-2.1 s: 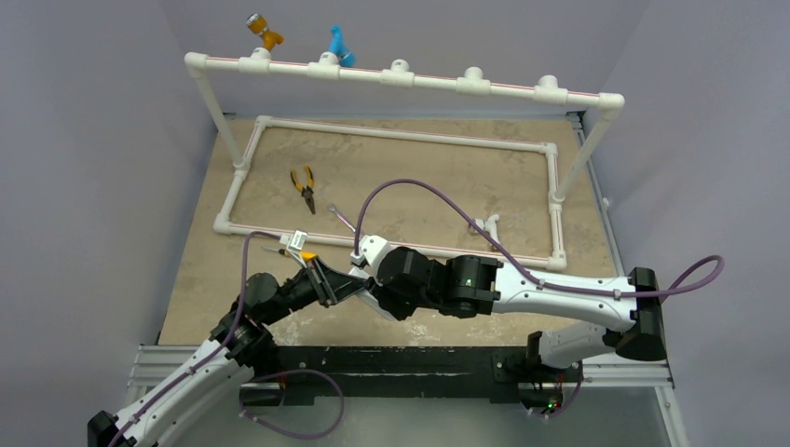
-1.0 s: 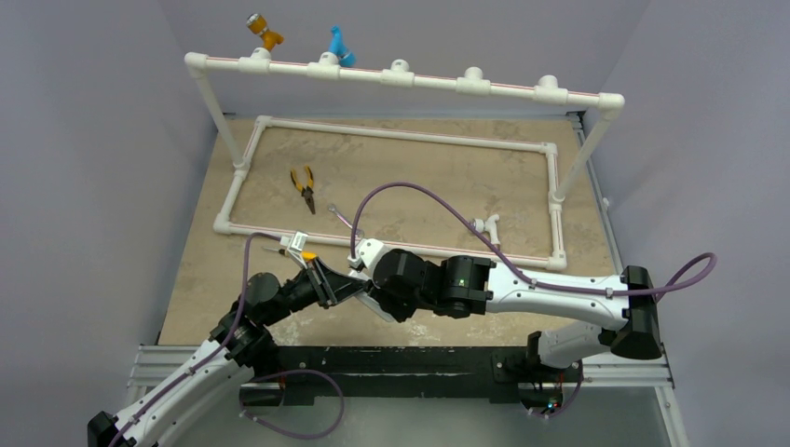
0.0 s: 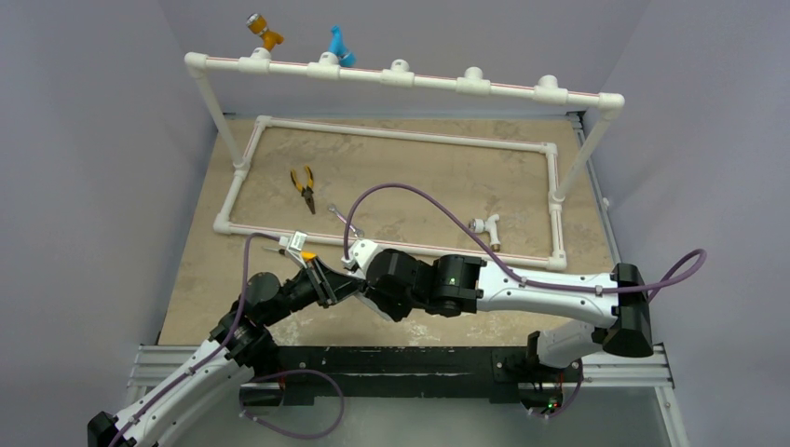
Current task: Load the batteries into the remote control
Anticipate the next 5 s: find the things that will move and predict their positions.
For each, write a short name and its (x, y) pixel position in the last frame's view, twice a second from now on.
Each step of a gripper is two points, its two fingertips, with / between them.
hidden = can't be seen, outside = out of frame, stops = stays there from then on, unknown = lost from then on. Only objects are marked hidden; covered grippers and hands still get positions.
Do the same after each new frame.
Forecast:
robot's left gripper: (364, 281)/(366, 281) (365, 281)/(367, 280) (365, 281)/(367, 280) (366, 286)/(368, 284) (368, 292)/(369, 291) stops
robot's right gripper: (381, 305)/(387, 297) (378, 306)/(387, 292) (373, 303)/(386, 284) (386, 299)/(396, 274) (407, 310)/(405, 281) (407, 326)/(400, 307) (401, 338)/(388, 318) (400, 337)/(386, 319) (396, 333)/(383, 316) stops

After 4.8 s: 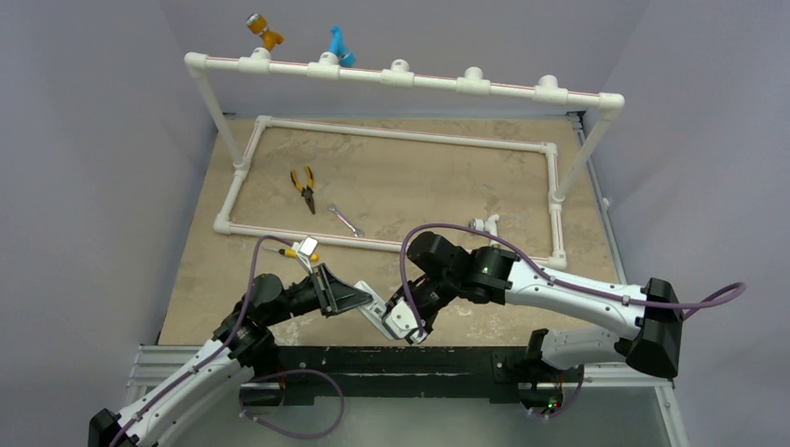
robot's right gripper: (395, 332)/(383, 318) (392, 331)/(381, 318) (392, 330)/(381, 317) (391, 327)/(381, 315) (390, 327)/(380, 315) (388, 328)/(376, 312) (390, 328)/(377, 313) (391, 330)/(377, 313) (394, 333)/(376, 312) (396, 333)/(378, 310) (387, 312)/(384, 280)

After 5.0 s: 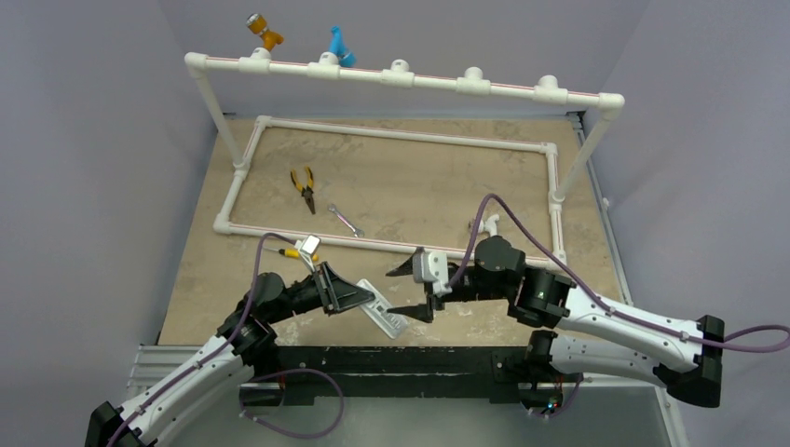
robot's right gripper: (387, 308)/(386, 275) (406, 276)/(427, 270) (393, 290)/(410, 289) (383, 302)/(399, 298) (383, 303)/(396, 300) (381, 304)/(396, 300) (379, 308)/(390, 304) (378, 306)/(388, 303) (375, 309)/(381, 306) stops

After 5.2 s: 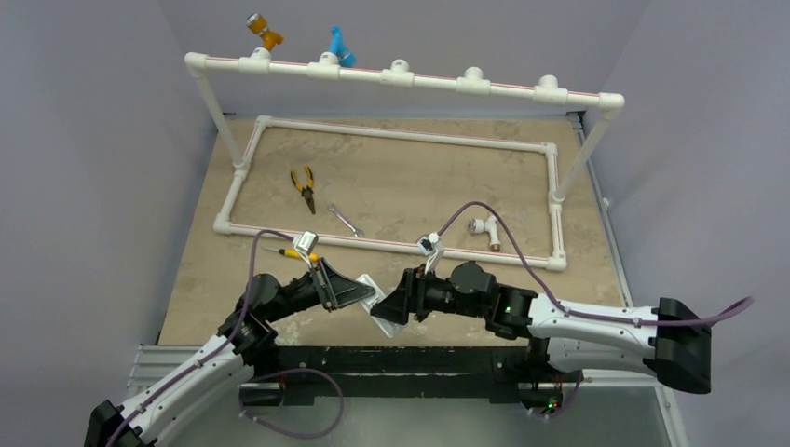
robot's right gripper: (371, 310)/(384, 304) (386, 293)/(401, 272) (415, 311)/(413, 288) (410, 329)/(402, 312) (404, 338)/(392, 320) (397, 335)/(387, 320) (394, 333)/(385, 319) (394, 333)/(385, 319) stops

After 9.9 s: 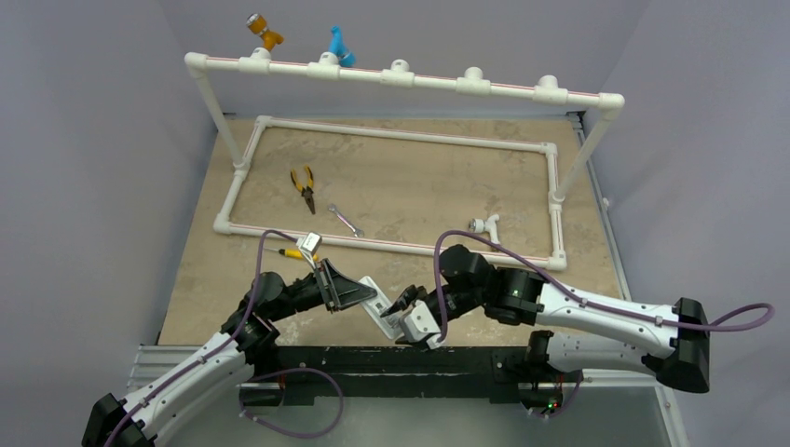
white remote control: (383, 307) (383, 307) (382, 309) (381, 309) (381, 309) (382, 308) (384, 307) (383, 302) (384, 291) stops
robot's left gripper: (375, 291)/(376, 290) (375, 292)/(376, 290) (375, 292)/(375, 291) (374, 293)/(375, 291) (374, 293)/(375, 291) (374, 293)/(375, 292) (375, 292)/(376, 290) (375, 286)/(376, 285) (374, 276)/(374, 275) stops
robot's right gripper: (394, 340)/(381, 316) (394, 337)/(380, 314) (395, 335)/(381, 312) (395, 332)/(383, 312) (392, 327)/(385, 317) (398, 334)/(385, 316) (395, 322)/(389, 284) (395, 286)/(413, 274) (398, 289)/(410, 289) (391, 298)/(400, 297) (389, 301)/(395, 300)

